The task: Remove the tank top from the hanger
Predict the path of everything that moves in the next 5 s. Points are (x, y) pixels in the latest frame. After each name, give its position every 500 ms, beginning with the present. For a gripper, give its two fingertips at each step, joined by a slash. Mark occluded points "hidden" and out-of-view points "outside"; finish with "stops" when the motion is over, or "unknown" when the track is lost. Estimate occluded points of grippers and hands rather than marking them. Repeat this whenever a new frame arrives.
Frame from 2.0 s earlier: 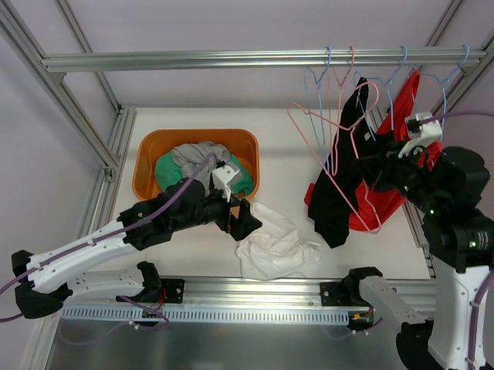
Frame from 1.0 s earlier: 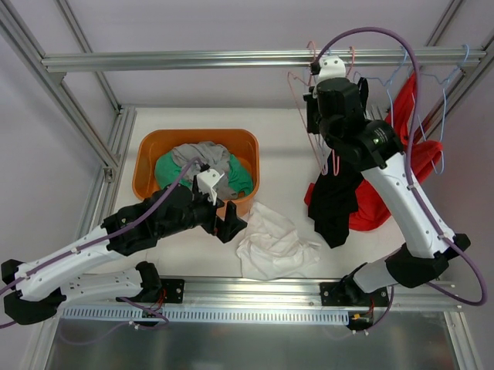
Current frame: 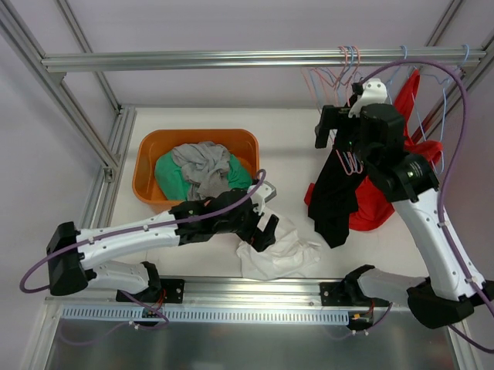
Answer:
white tank top: (275, 245) (277, 245) (281, 238) (267, 191) (205, 155) (175, 168) (177, 173) stops
black tank top: (343, 173) (343, 173) (343, 173) (343, 173) (343, 173) (343, 173) (343, 173) (343, 173) (343, 170) (345, 168) (350, 195)
blue wire hanger: (383, 110) (383, 110) (383, 110) (383, 110) (383, 110) (383, 110) (383, 110) (383, 110) (380, 108) (384, 109) (396, 167)
robot's left gripper: (255, 221)/(275, 240) (268, 240)/(287, 261) (283, 259)/(284, 259) (272, 200)/(273, 200) (192, 130)/(193, 130) (178, 173)/(180, 172) (131, 149)/(160, 136) (151, 199)/(179, 195) (157, 197)/(184, 195) (161, 197)/(188, 197) (193, 184)/(212, 193)
robot's right gripper: (318, 128)/(352, 127) (355, 172)/(389, 166) (343, 197)/(372, 181) (347, 200)/(377, 185) (348, 196)/(379, 183) (335, 185)/(365, 173) (357, 143)/(395, 140) (390, 110)/(403, 110) (380, 110)/(380, 110) (386, 107)/(386, 107) (405, 179)/(405, 179)

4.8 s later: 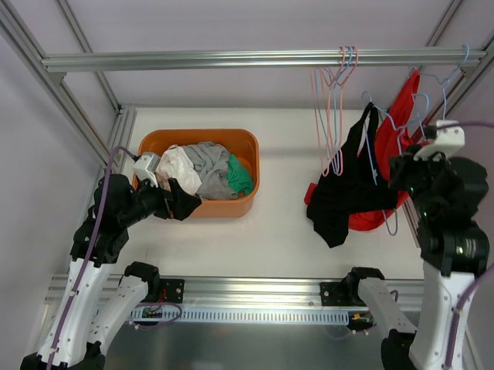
black tank top: (348, 187) (355, 213) (353, 223) (349, 224) (322, 228) (298, 237) (292, 243) stops
blue wire hanger: (392, 153) (404, 198) (397, 214) (383, 219) (359, 206) (358, 156) (373, 122) (347, 148) (327, 123) (321, 106) (320, 104)
robot's left gripper: (179, 194)/(201, 199) (264, 142)/(277, 170) (338, 154)/(349, 175) (322, 151)/(322, 151) (241, 120)/(242, 121) (281, 218)/(281, 218) (272, 238)/(272, 239) (257, 239)/(257, 239) (261, 237)/(262, 238) (255, 227)/(273, 246) (253, 229)/(271, 248)
robot's right gripper: (392, 157)/(392, 157) (408, 211)/(408, 211) (400, 228)/(400, 228) (396, 229)/(396, 229) (378, 254)/(378, 254) (345, 165)/(345, 165) (387, 162)/(387, 162) (342, 173)/(342, 173) (330, 115)/(330, 115) (319, 104)/(319, 104) (318, 102)/(318, 102)

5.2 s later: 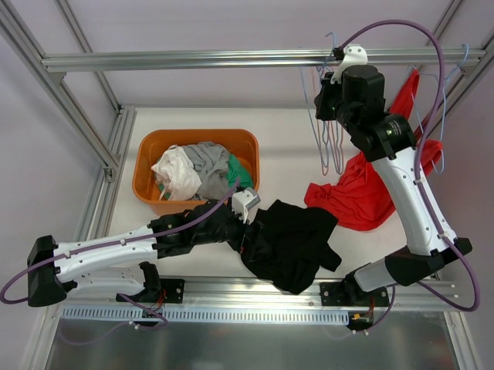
black tank top: (290, 243) (290, 243) (290, 243) (290, 243) (291, 243) (289, 243) (270, 237) (246, 159) (222, 144) (224, 170) (221, 172)
robot's left gripper: (253, 229)/(271, 248) (252, 231)/(270, 250) (253, 235)/(271, 254) (257, 236)/(275, 255) (277, 242)/(296, 263) (292, 256)/(297, 264) (272, 236)/(273, 237) (232, 149)/(234, 149) (214, 137)/(216, 137) (221, 165)/(223, 165) (221, 179)/(229, 179)
robot's right gripper: (318, 99)/(318, 99) (312, 105)/(312, 105) (311, 107)/(314, 107) (313, 109)/(339, 108) (353, 165)/(387, 158) (357, 205)/(387, 189) (358, 213)/(389, 197) (358, 208)/(389, 192) (353, 202)/(384, 187) (339, 186)/(371, 178) (367, 156)/(406, 153)

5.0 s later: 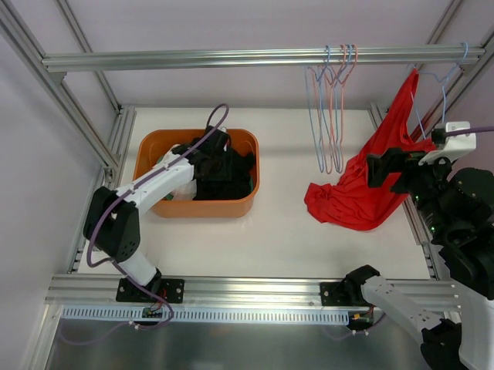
red tank top: (378, 173) (378, 173) (378, 173) (375, 173) (370, 171) (365, 171) (359, 186) (351, 213) (345, 234) (341, 230) (339, 228)
blue wire hanger: (435, 106) (435, 106) (435, 106) (428, 105) (419, 102) (413, 106) (400, 151) (385, 203) (372, 222) (362, 207) (358, 202)
robot's left gripper: (218, 178)/(230, 178) (188, 169)/(216, 170) (179, 205)/(204, 212) (181, 206)/(206, 215) (182, 207)/(206, 215) (182, 207)/(206, 215) (183, 198)/(208, 205) (246, 177)/(261, 205) (310, 148)/(325, 167) (285, 155)/(295, 165) (282, 156)/(295, 170)
robot's right gripper: (369, 153)/(409, 152) (416, 114)/(461, 121) (432, 110)/(462, 117) (423, 110)/(430, 112) (416, 108)/(416, 108) (414, 102)/(414, 102) (397, 159)/(397, 159) (388, 220)/(388, 220) (379, 240)/(379, 240) (371, 214)/(371, 214) (364, 206)/(364, 206)

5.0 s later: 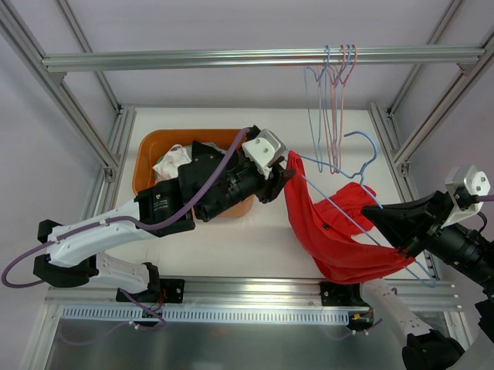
red tank top: (339, 228) (334, 225) (324, 221) (326, 231) (325, 234) (322, 234) (320, 236) (319, 236) (318, 236) (318, 236) (310, 237)
blue wire hanger: (358, 202) (350, 206) (345, 215) (366, 148) (409, 141) (406, 160) (384, 117) (369, 103) (357, 108) (352, 107) (357, 108)
robot's left gripper: (285, 158)/(295, 169) (288, 159)/(288, 160) (227, 149)/(227, 149) (286, 227)/(286, 228) (266, 235)/(266, 235) (261, 231)/(263, 234) (263, 223)/(279, 246) (262, 225)/(278, 248) (278, 223)/(295, 246) (302, 230)/(320, 252) (315, 240)/(317, 242)
robot's right gripper: (364, 206)/(364, 206) (362, 209)/(362, 209) (356, 225)/(356, 225) (357, 146)/(357, 146) (455, 183)/(456, 183) (388, 177)/(388, 177) (377, 113)/(377, 113) (364, 103)/(365, 103) (347, 113)/(364, 114) (385, 152)/(423, 155) (378, 182)/(417, 179)

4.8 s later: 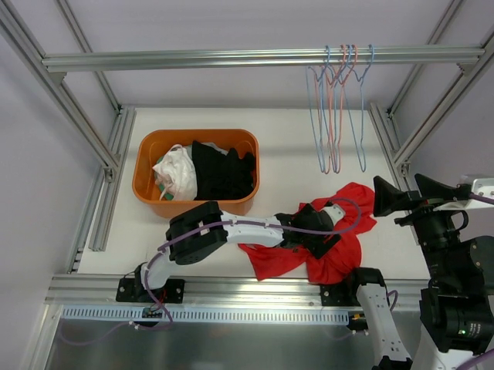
red tank top: (318, 236) (292, 239) (266, 201) (237, 166) (212, 158) (211, 163) (216, 149) (214, 163) (215, 169) stops
robot's left gripper: (305, 229)/(322, 249) (286, 239)/(287, 239) (259, 180)/(260, 181) (229, 128)/(230, 129) (209, 128)/(211, 129) (210, 143)/(211, 143) (215, 118)/(216, 118) (214, 147)/(215, 148) (210, 170)/(211, 171) (211, 174)/(212, 174) (194, 169)/(219, 173)
robot's right gripper: (378, 175)/(417, 174) (379, 187)/(420, 184) (376, 185)/(415, 183) (375, 185)/(414, 182) (372, 185)/(411, 180) (368, 185)/(406, 179) (366, 184)/(403, 179) (364, 185)/(401, 178) (359, 188)/(395, 180) (352, 190)/(386, 180) (350, 190)/(382, 180)

